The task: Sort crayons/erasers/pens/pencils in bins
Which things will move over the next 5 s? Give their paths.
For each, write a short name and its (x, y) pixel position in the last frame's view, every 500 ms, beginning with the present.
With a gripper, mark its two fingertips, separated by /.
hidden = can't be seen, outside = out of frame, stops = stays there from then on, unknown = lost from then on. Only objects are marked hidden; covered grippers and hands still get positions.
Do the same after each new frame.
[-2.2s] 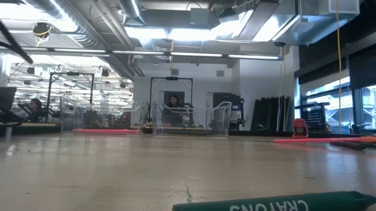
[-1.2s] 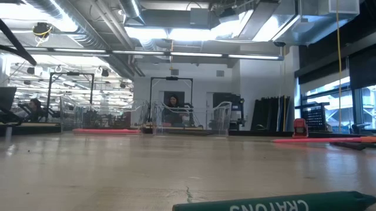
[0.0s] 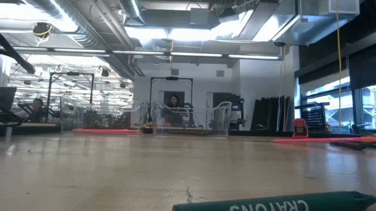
dark brown crayon: hidden hidden (13, 94) (60, 84) (121, 71) (159, 63) (170, 81) (173, 103) (173, 117) (182, 131) (182, 131)
robot's left gripper: outside outside outside (79, 75)/(79, 75) (147, 60)/(147, 60) (165, 46)/(165, 46) (174, 66)/(174, 66) (176, 93)/(176, 93) (175, 97)/(176, 97) (174, 97)/(177, 96) (151, 67)/(153, 64)

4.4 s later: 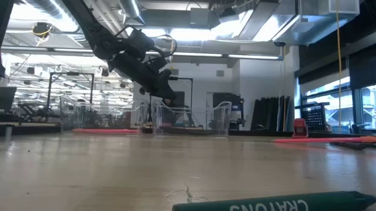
robot's left gripper: (174, 98)/(177, 97) (163, 70)/(165, 68) (84, 53)/(87, 46) outside outside outside outside outside outside outside outside

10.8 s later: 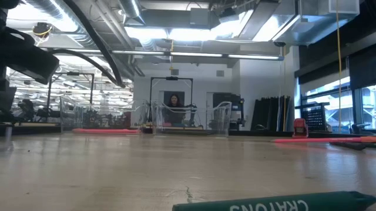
dark green crayon: hidden hidden (57, 86) (99, 70) (110, 60) (116, 45) (118, 41) (119, 41) (119, 41) (121, 41) (122, 38)
robot's left gripper: outside outside (71, 83)/(71, 83) (106, 68)/(106, 67) (118, 59)/(118, 58) (123, 42)/(123, 41) (124, 38)/(123, 37) (125, 39)/(125, 39) (125, 40)/(125, 39) (128, 40)/(128, 40) (130, 34)/(130, 34)
robot's right gripper: outside outside outside outside outside (155, 14)/(150, 22) (140, 25)/(136, 30) (140, 31)/(134, 35) (137, 29)/(131, 33) stops

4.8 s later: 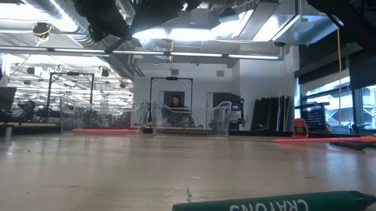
dark green crayon: (122, 39) (121, 37) (120, 36) (135, 38) (189, 7) hidden hidden hidden hidden hidden hidden
robot's left gripper: (130, 37)/(130, 36) (130, 34)/(130, 33) (130, 34)/(130, 31) (103, 59)/(103, 53) (93, 53)/(90, 46) (100, 23)/(94, 13) (116, 8)/outside outside outside outside outside
robot's right gripper: (135, 30)/(132, 32) (134, 31)/(133, 31) (133, 30)/(132, 30) (141, 35)/(140, 36) outside/(197, 0) outside outside outside outside outside outside

